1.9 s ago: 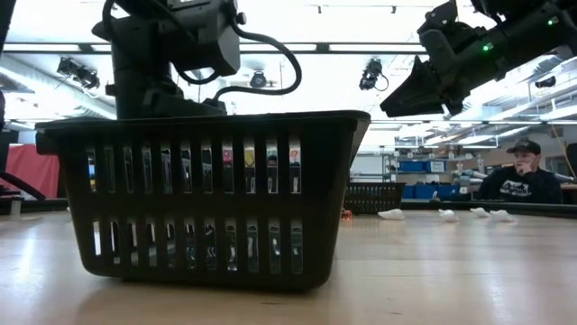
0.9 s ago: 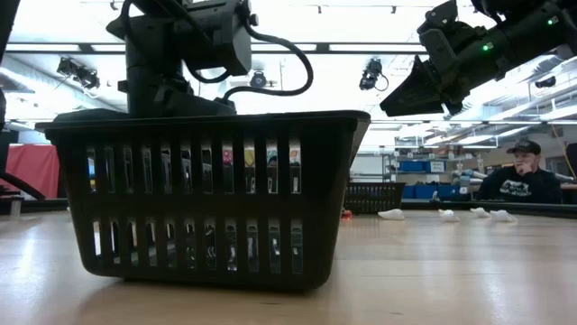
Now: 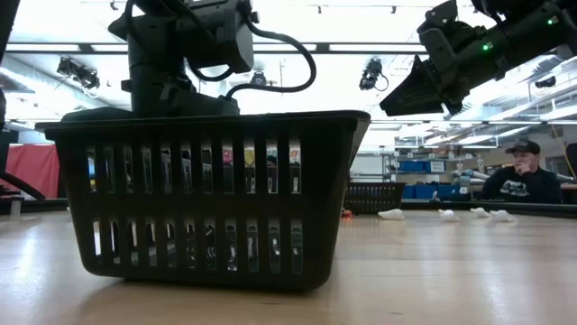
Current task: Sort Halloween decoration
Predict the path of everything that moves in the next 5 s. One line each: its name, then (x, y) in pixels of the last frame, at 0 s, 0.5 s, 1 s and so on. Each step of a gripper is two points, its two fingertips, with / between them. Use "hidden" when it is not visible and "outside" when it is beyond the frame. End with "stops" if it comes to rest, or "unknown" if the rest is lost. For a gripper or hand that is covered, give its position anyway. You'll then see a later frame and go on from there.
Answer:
robot's left gripper: (172, 213)/(161, 216) (165, 210)/(156, 212) (173, 198)/(166, 200) (176, 198)/(172, 199) (190, 196)/(179, 197) (202, 212)/(185, 216) (193, 221)/(183, 224) (191, 220)/(185, 222) (185, 210)/(180, 212) (209, 167)/(207, 167) (213, 180)/(213, 180)

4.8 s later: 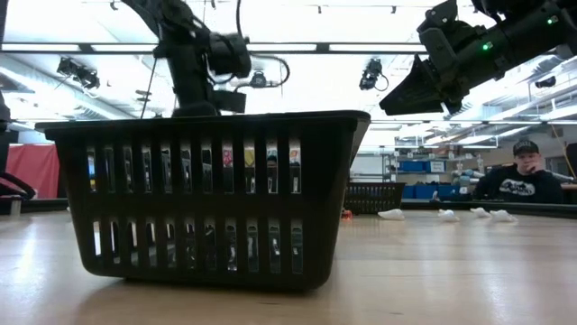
robot's left gripper: (214, 169)/(213, 169) (204, 199)/(204, 200) (198, 204)/(199, 205) (230, 142)/(232, 143) (254, 115)/(256, 114) (256, 104)/(259, 89) (263, 66)/(271, 47) (253, 58)/(259, 41) (249, 47)/(253, 27) (247, 57)/(254, 40) (248, 58)/(255, 41)
robot's right gripper: (380, 107)/(386, 113) (380, 107)/(386, 113) (380, 107)/(386, 113) (378, 105)/(384, 111) (350, 109)/(357, 115) (306, 97)/(310, 108) (351, 103)/(349, 116) (400, 166)/(404, 173) (425, 192)/(429, 197) (461, 216)/(450, 219) (453, 221)/(442, 222)

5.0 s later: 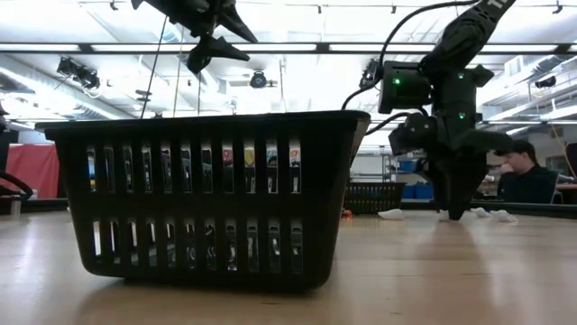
small white ghost decoration: (448, 216) (449, 215) (425, 196) hidden hidden hidden hidden hidden hidden hidden hidden
robot's left gripper: (248, 58)/(255, 41) (246, 59)/(253, 43) (245, 61)/(252, 46) (228, 70)/(234, 56) (192, 70)/(197, 58) (189, 59)/(193, 47) (192, 57)/(196, 45) stops
robot's right gripper: (452, 222)/(441, 222) (449, 222)/(442, 222) (430, 202)/(425, 204) (351, 153)/(349, 156) (243, 151)/(245, 154) (203, 172)/(208, 174) (213, 189)/(218, 190) (212, 195)/(219, 197) (206, 163)/(215, 167) (265, 124)/(271, 129) (352, 161)/(350, 167)

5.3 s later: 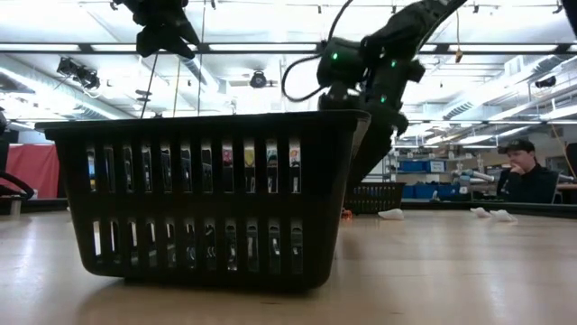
shiny orange pumpkin decoration: (345, 215) (344, 215) (342, 215) hidden hidden (294, 104) (280, 66) (256, 160) (262, 182) (262, 240) (263, 241)
robot's left gripper: (192, 57)/(197, 44) (192, 57)/(197, 44) (221, 24)/(225, 9) (229, 4)/outside (207, 49)/(212, 33) (184, 81)/(183, 62) (144, 74)/(136, 49) (138, 78)/(129, 53) (138, 77)/(130, 51) (129, 90)/(121, 67) (128, 141)/(127, 126)
robot's right gripper: (346, 191)/(342, 194) (335, 207)/(333, 208) (344, 217)/(342, 218) (343, 217)/(342, 218) (330, 184)/(328, 188) (290, 96)/(289, 107) (266, 56)/(275, 77) (236, 150)/(252, 165) (243, 192)/(261, 203) (243, 164)/(267, 187) (276, 94)/(292, 109)

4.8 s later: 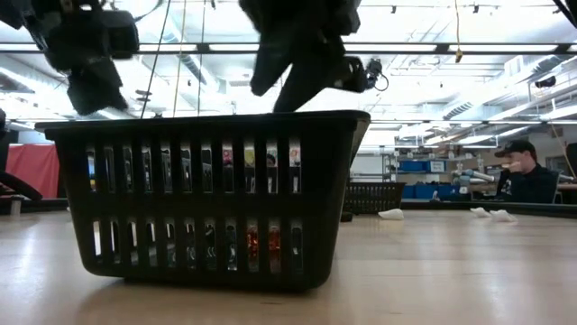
robot's left gripper: (124, 110)/(119, 90) (139, 176)/(147, 168) (117, 188)/(123, 180) (89, 182)/(85, 181) (140, 168)/(133, 163) (162, 196)/(163, 195) (161, 218)/(162, 220) (163, 218)/(164, 219) (164, 208)/(165, 206) (211, 144)/(214, 139) (215, 172)/(218, 170)
robot's right gripper: (259, 95)/(278, 116) (300, 84)/(310, 95) (343, 64)/(348, 71) (347, 68)/(352, 76) (345, 81)/(351, 88) (341, 81)/(346, 89) (340, 79)/(344, 87) (337, 79)/(342, 87) (340, 72)/(345, 80) (345, 63)/(350, 71) (342, 61)/(347, 70)

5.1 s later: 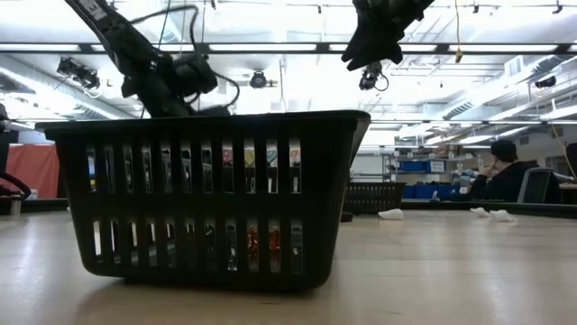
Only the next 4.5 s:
robot's left gripper: (212, 182)/(215, 180) (204, 199)/(208, 198) (201, 200)/(211, 195) (210, 152)/(217, 144) (156, 162)/(159, 157) (149, 198)/(157, 195) (152, 204)/(165, 201) (157, 212)/(172, 211) (156, 214)/(166, 214) (152, 219)/(160, 221)
robot's right gripper: (342, 61)/(347, 70) (342, 61)/(347, 70) (342, 61)/(348, 70) (335, 75)/(339, 84) (331, 75)/(337, 84) (326, 69)/(331, 79) (325, 67)/(330, 78) (324, 64)/(329, 76) stops

